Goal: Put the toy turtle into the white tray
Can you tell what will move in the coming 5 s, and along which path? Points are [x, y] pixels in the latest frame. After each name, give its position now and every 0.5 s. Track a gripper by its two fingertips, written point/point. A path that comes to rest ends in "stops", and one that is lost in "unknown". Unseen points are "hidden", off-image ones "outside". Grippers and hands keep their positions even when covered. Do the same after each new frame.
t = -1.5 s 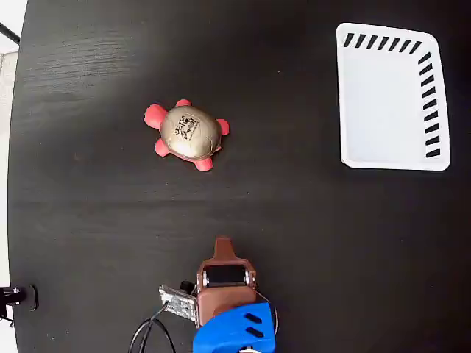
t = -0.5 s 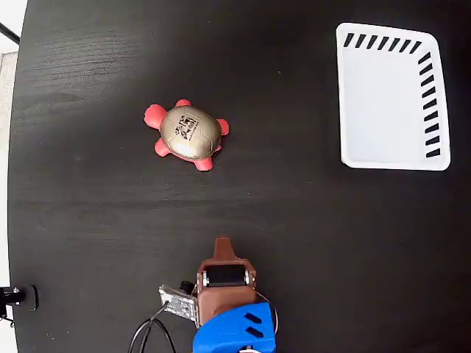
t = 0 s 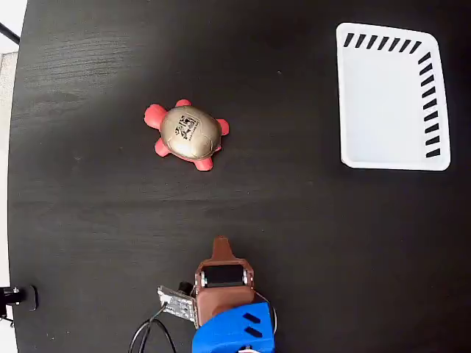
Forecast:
brown gripper on blue arm: [221, 237]/[222, 244] [208, 202]/[209, 212] [194, 167]/[197, 179] [185, 135]/[187, 153] [190, 114]/[186, 154] [194, 97]/[185, 155] [198, 98]/[184, 155] [201, 100]/[183, 156] [203, 101]/[183, 157] [204, 100]/[184, 155] [199, 108]/[184, 154]

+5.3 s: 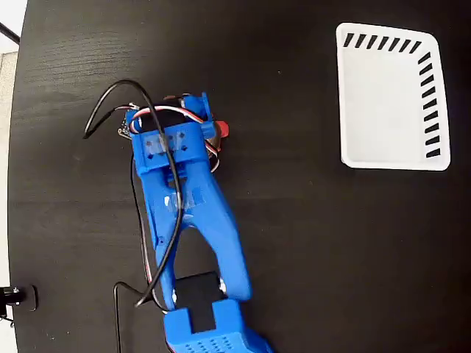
red toy turtle with gold shell: [188, 132] [229, 113] [270, 93] [378, 91] [386, 100] [399, 100] [400, 103] [401, 101] [398, 99] [384, 97] [378, 96]
brown gripper on blue arm: [196, 114]/[185, 154] [238, 95]/[226, 137] [281, 75]/[267, 121] [394, 75]/[369, 116] [403, 85]/[378, 122] [416, 87]/[389, 121] [417, 89]/[390, 123] [423, 81]/[390, 123] [428, 75]/[390, 123] [428, 73]/[389, 121] [416, 77]/[389, 117]

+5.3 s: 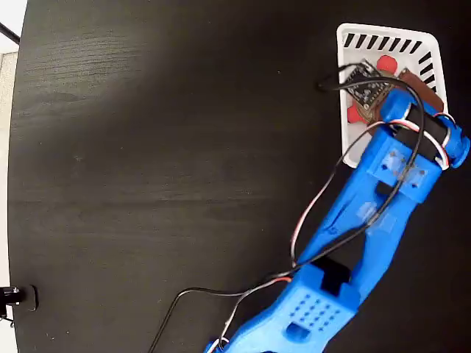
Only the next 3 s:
brown gripper on blue arm: [407, 81]/[389, 113] [324, 75]/[318, 90] [211, 144]/[212, 154] [217, 213]/[218, 221] [224, 235]/[225, 242] [223, 238]/[224, 245] [219, 238]/[220, 245]

